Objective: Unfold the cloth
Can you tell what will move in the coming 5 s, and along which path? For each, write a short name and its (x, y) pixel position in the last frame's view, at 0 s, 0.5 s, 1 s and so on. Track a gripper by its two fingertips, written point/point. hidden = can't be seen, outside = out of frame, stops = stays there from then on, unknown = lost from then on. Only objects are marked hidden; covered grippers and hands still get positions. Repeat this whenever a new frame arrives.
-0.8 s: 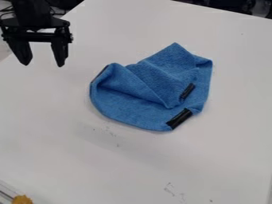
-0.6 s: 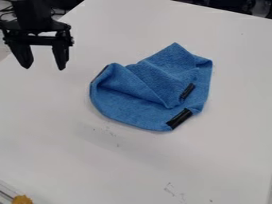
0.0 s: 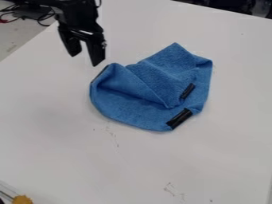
blue cloth: (154, 89) (154, 89) (154, 89) (154, 89) (154, 89) (152, 90) (151, 90) (146, 96) (143, 99) (135, 106) (133, 107)
black robot gripper: (74, 56)/(96, 66) (100, 52)/(115, 64) (109, 55)/(115, 68) (110, 61)/(113, 75) (111, 68)/(113, 77) (108, 74)/(110, 79) (105, 78)/(107, 83) (94, 96)/(95, 101) (86, 108)/(87, 114) (75, 119)/(76, 127) (62, 123)/(67, 138)

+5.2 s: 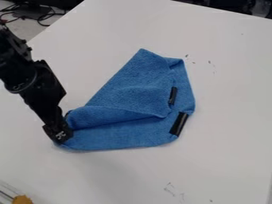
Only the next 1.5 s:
black robot gripper: (57, 123)/(63, 142) (38, 122)/(55, 141) (30, 92)/(60, 103) (54, 53)/(84, 61)

